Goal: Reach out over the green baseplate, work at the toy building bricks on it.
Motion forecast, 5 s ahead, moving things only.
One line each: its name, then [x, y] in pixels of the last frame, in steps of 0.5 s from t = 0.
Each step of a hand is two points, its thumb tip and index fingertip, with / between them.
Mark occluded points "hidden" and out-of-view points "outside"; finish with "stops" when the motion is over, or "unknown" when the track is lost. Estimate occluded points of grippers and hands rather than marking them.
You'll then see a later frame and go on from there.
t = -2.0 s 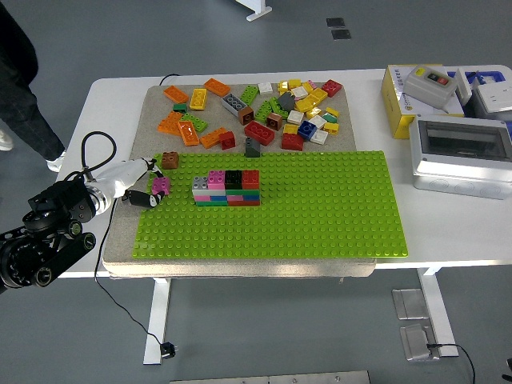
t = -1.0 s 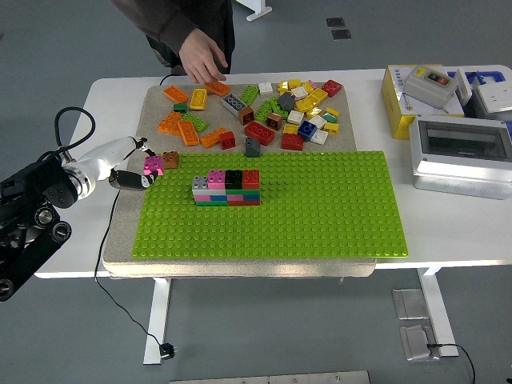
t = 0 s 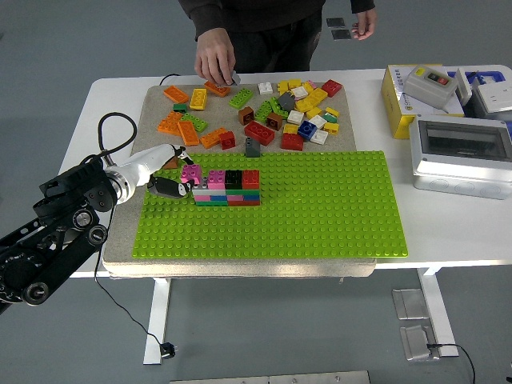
pink square brick: [191, 174] [199, 176] stops
long light grey brick: [227, 75] [216, 73] [193, 105] [170, 137] hidden [170, 175] stops
brown square brick: [170, 160] [170, 160] hidden hidden [212, 120] stops
white and black robot hand: [193, 182]/[192, 164] [200, 184]/[200, 165] [203, 185]/[202, 167] [204, 187]/[202, 168] [203, 189]/[200, 169] [203, 190]/[200, 170] [204, 189]/[201, 168] [203, 188]/[201, 166] [204, 189]/[201, 166] [202, 186]/[198, 163] [189, 176]/[183, 146]
human hand on the left: [232, 73]/[230, 83] [224, 72]/[221, 85] [204, 105]/[195, 119] [174, 139]/[166, 156] [166, 156]/[156, 169] [167, 158]/[156, 171] [168, 157]/[150, 172] [165, 158]/[149, 171] [154, 133]/[140, 143] [131, 26]/[119, 30] outside
human hand on the right: [360, 34]/[358, 39] [335, 34]/[335, 38] [317, 26]/[317, 32] [312, 17]/[312, 24] [311, 16]/[311, 23] [311, 17]/[310, 23] [312, 17]/[310, 24] [312, 18]/[311, 24] [316, 24]/[316, 29] [320, 44]/[326, 47] [251, 47]/[255, 51]

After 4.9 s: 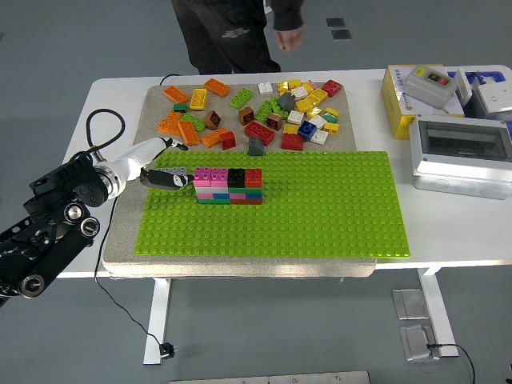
white and black robot hand: [193, 178]/[187, 149] [175, 170]/[165, 137] [174, 164]/[164, 134] [195, 166]/[183, 142] [204, 179]/[193, 158] [209, 182]/[198, 162] [212, 192]/[200, 173] [213, 192]/[201, 175] [214, 192]/[203, 174] [210, 180]/[198, 162] [192, 155]/[183, 132]
human hand on the right: [281, 48]/[287, 51] [131, 43]/[128, 50] outside outside outside outside outside outside outside outside outside

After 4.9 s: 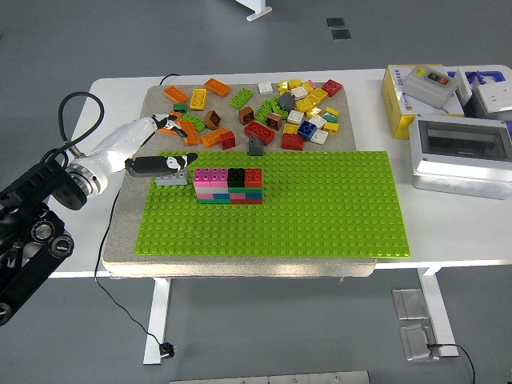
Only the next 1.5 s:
white and black robot hand: [197, 155]/[186, 136] [173, 153]/[170, 115] [169, 160]/[167, 123] [171, 176]/[172, 142]

